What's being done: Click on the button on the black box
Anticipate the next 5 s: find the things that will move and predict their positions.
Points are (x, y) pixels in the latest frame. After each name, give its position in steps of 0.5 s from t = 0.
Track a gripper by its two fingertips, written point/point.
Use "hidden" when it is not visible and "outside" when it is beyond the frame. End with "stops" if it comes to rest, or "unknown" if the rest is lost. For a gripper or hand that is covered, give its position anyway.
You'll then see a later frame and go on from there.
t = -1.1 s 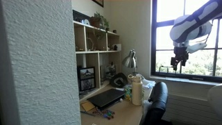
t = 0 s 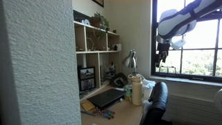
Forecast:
gripper: (164, 62)/(158, 67) (134, 60)/(130, 66) (108, 65)/(105, 71) (100, 63)/(98, 69) (96, 66)/(95, 72) (81, 74)/(79, 80) (70, 82)/(68, 87) (65, 89)/(65, 90) (65, 94)/(65, 94) (64, 96)/(64, 96) (65, 97)/(65, 97)

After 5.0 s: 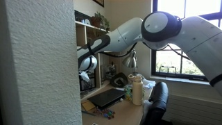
gripper: (65, 97)/(65, 97) (66, 97)/(66, 97) (67, 98)/(67, 98) (66, 98)/(66, 98) (65, 98)/(65, 98) (66, 99)/(66, 99) (66, 98)/(66, 98) (62, 88)/(62, 88) (69, 73)/(69, 73) (81, 64)/(81, 64) (95, 64)/(96, 64)

